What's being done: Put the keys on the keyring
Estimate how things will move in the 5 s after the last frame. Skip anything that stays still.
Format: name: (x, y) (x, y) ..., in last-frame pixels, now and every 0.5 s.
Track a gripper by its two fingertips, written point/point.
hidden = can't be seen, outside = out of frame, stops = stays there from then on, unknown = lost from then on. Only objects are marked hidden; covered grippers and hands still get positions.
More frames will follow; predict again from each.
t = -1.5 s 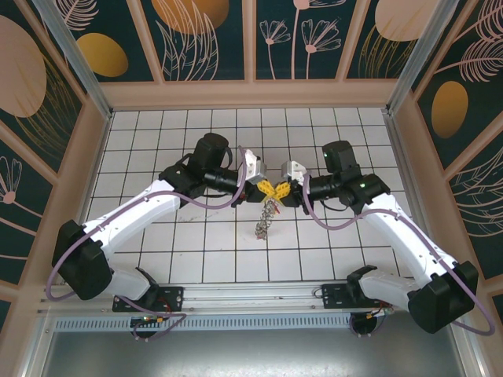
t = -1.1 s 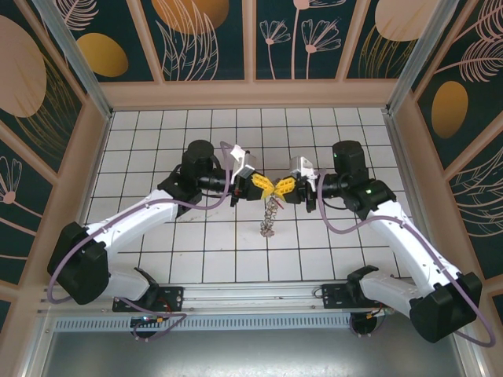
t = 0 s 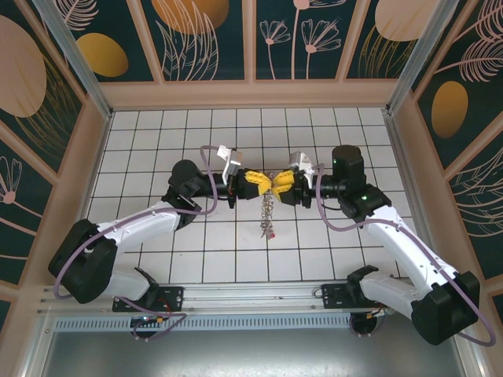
large metal keyring with keys: (268, 204) (269, 206) (261, 204) (265, 208) (265, 208) (265, 199) (257, 186) (234, 178) (223, 187) (231, 195) (239, 202)
robot's left gripper: (270, 183)/(270, 183) (267, 183)/(267, 184) (267, 183)/(267, 184) (266, 187)/(266, 188) (265, 190)/(265, 191) (258, 176)/(261, 191) (213, 157)/(232, 176) (171, 162)/(195, 161) (150, 172)/(170, 160) (142, 172)/(162, 158) (146, 178)/(164, 163)
robot's right gripper: (272, 190)/(273, 183) (270, 199)/(270, 192) (263, 196)/(264, 194) (270, 196)/(270, 195) (274, 192)/(274, 191) (274, 187)/(274, 187) (263, 164)/(263, 164) (242, 146)/(242, 146) (198, 167)/(198, 167) (198, 173)/(198, 173) (252, 195)/(253, 195)

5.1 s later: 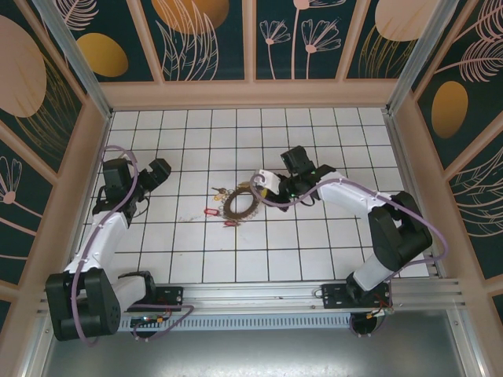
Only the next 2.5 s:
large metal keyring with keys: (240, 203) (246, 210) stops
robot's left gripper: (146, 181)/(165, 165) (144, 185)/(163, 170) (138, 168)/(164, 164) (138, 181)/(165, 178) (142, 175)/(169, 174) (137, 172)/(165, 170)
robot's right gripper: (261, 200)/(261, 199) (291, 225)/(291, 219) (301, 173)/(325, 147) (330, 183)/(359, 179) (332, 177)/(359, 177) (338, 169)/(364, 171)

